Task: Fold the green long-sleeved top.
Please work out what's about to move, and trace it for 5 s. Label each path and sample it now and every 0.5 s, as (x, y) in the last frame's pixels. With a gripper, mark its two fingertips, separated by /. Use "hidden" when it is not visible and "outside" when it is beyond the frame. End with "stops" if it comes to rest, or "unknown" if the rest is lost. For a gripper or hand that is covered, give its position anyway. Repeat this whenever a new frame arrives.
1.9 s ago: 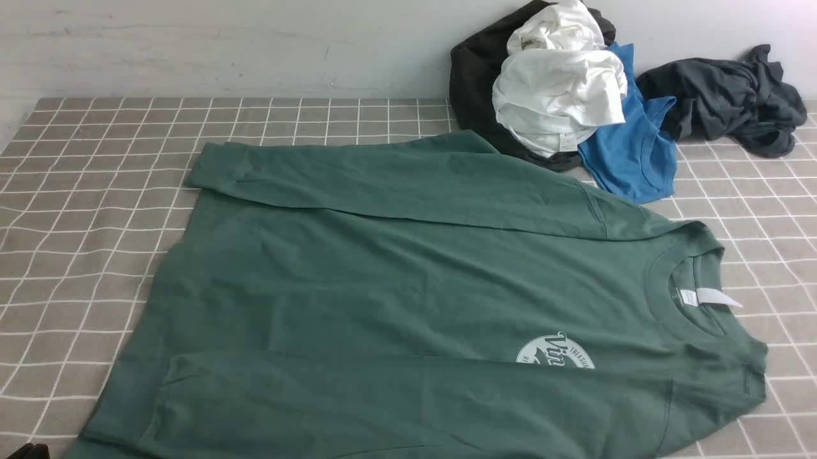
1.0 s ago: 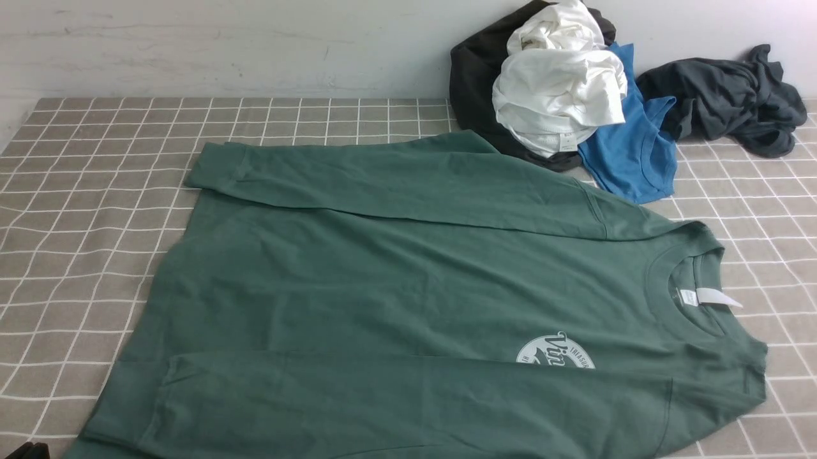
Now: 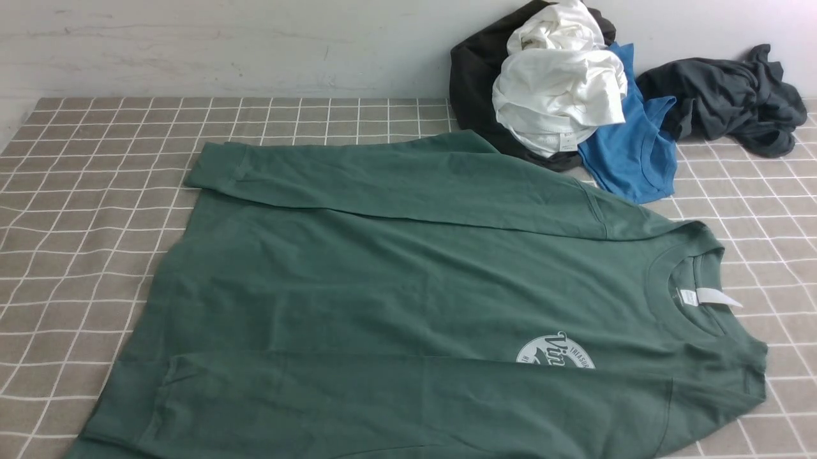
robot's left gripper: outside (99, 331)/(113, 333) (93, 375)/(148, 370) (134, 373)/(136, 373) (109, 385)/(146, 383) (124, 370)/(126, 370) (170, 216)/(172, 216) (176, 209)/(180, 209) (164, 153)/(201, 148) (201, 178)/(203, 178) (143, 158)/(145, 158)
robot's right gripper: outside (807, 368)/(808, 368) (654, 406)/(655, 405) (653, 404)/(654, 404) (650, 402)/(651, 402) (649, 401)/(649, 401) (650, 398)/(650, 398) (651, 398)/(652, 397) stops

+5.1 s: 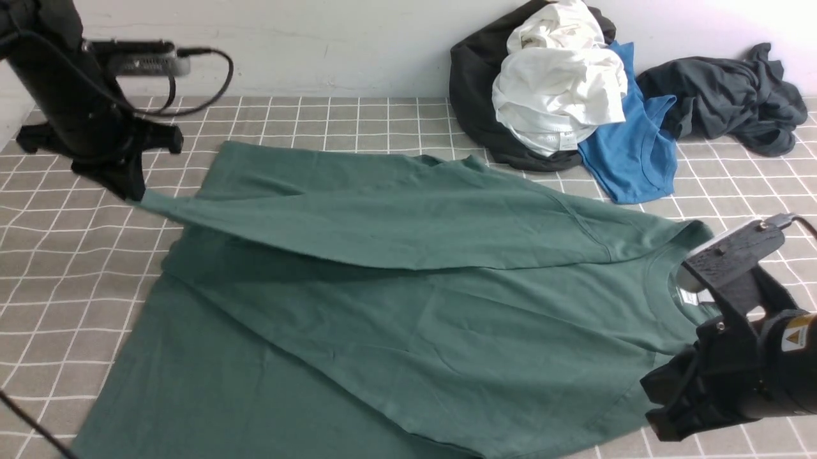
green long-sleeved top: (403, 314) (403, 315) (403, 315) (406, 313) (410, 309) (414, 306) (416, 302) (416, 302) (424, 250) (429, 219) (430, 220)
robot's left gripper: (137, 188)/(139, 188) (112, 309)/(136, 311) (86, 401)/(108, 444) (115, 423)/outside (125, 444)/outside (129, 411)/(129, 412) (114, 395)/(114, 395) (118, 404)/(118, 404) (165, 133)/(165, 133) (232, 134)/(257, 142) (259, 147)/(280, 153)
robot's right gripper: (653, 389)/(653, 388) (649, 387)/(650, 386) (633, 409)/(633, 409) (616, 422)/(616, 421) (609, 427)/(610, 427) (605, 417)/(605, 417) (637, 418)/(641, 371) (638, 414)/(638, 406) (633, 211)/(634, 209) (579, 191)/(599, 178) (523, 162)/(536, 156)

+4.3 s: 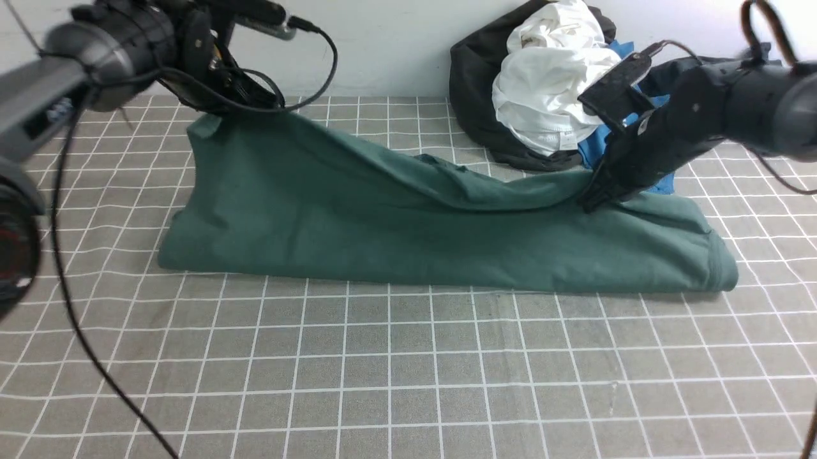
green long-sleeved top: (429, 218) (430, 220) (431, 221) (431, 223) (431, 223) (431, 221) (431, 221) (431, 221) (435, 219) (454, 212) (439, 217)
robot's left gripper: (230, 103)/(234, 105) (215, 122)/(253, 133) (306, 185)/(306, 185) (312, 185)/(312, 185) (337, 211)/(337, 211) (299, 196)/(299, 196) outside (55, 137)/(55, 137) (61, 347)/(61, 347) (77, 342)/(77, 342) (114, 332)/(114, 332)
robot's right gripper: (598, 190)/(602, 187) (573, 142)/(603, 127) (470, 225)/(470, 225) (499, 135)/(508, 134) (460, 193)/(460, 193) (488, 117)/(493, 115) (643, 191)/(656, 187) (685, 254)/(736, 253) (679, 269)/(700, 272) (779, 142)/(782, 142) (448, 118)/(450, 119)

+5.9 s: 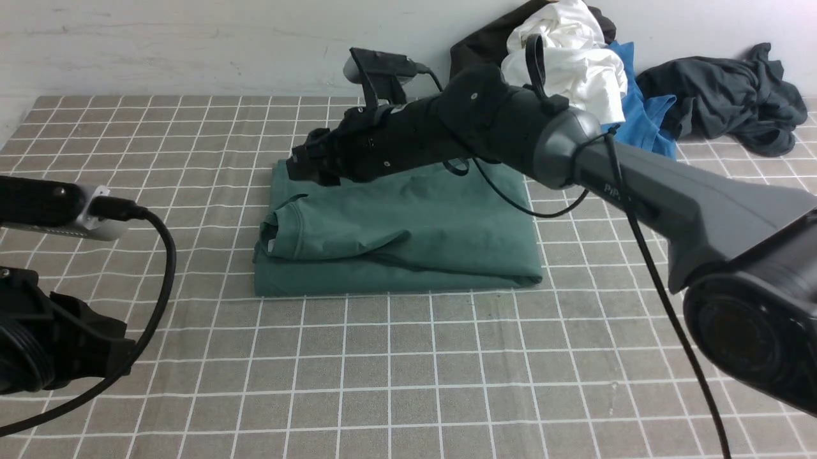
robot's left gripper: (116, 337)/(116, 337) (150, 312)/(150, 312) (65, 310)/(65, 310) (77, 337)/(77, 337) (86, 332)/(86, 333) (87, 332)/(87, 332) (91, 331)/(91, 331) (92, 332)/(92, 332) (9, 402)/(9, 402) outside outside
robot's right gripper: (288, 172)/(309, 170) (259, 256)/(259, 255) (485, 51)/(485, 51) (698, 88)/(698, 88) (772, 355)/(772, 355) (782, 453)/(782, 453) outside stops

